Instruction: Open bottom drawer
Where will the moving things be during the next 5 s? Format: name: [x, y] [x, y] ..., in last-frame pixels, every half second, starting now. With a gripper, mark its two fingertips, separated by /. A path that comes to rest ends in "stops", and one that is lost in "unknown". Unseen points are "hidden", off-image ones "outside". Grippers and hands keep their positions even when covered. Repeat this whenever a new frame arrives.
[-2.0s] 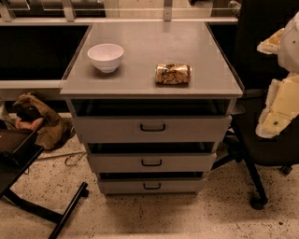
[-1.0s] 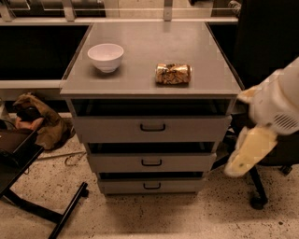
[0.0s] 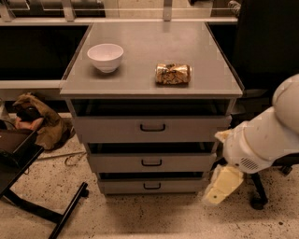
white robot gripper with yellow fingers: [215, 135]/[206, 202] [203, 145]/[192, 206] [194, 158]/[182, 214] [187, 172]/[174, 225] [176, 188]/[161, 236] [176, 188]/[161, 236] [175, 185]/[158, 228] [170, 187]/[152, 225] [167, 191]/[149, 227] [162, 188]/[145, 222] [158, 185]/[140, 218]

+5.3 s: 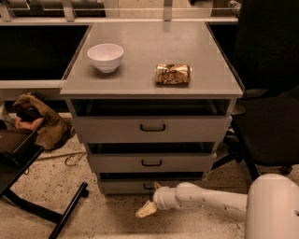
white robot gripper with yellow fingers: [155, 183]/[137, 215] [153, 180]/[136, 213] [151, 176]/[134, 207] [150, 173]/[133, 201] [150, 173]/[132, 200] [151, 173]/[132, 201] [152, 174]/[133, 203] [152, 175]/[134, 204] [152, 175]/[134, 204] [153, 176]/[134, 204] [154, 178]/[134, 206]

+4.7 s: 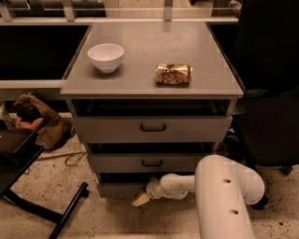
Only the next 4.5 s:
grey drawer with black handle: [152, 186] [152, 187] [151, 188] [152, 189] [152, 190] [152, 193] [152, 197] [152, 199] [153, 203] [153, 206]
white robot gripper with yellow fingers: [153, 176]/[134, 204] [154, 178]/[135, 206] [156, 181]/[135, 208] [157, 183]/[135, 209] [158, 185]/[135, 211] [158, 188]/[135, 214] [159, 193]/[135, 218] [159, 200]/[134, 225] [161, 208]/[135, 231] [163, 216]/[136, 237]

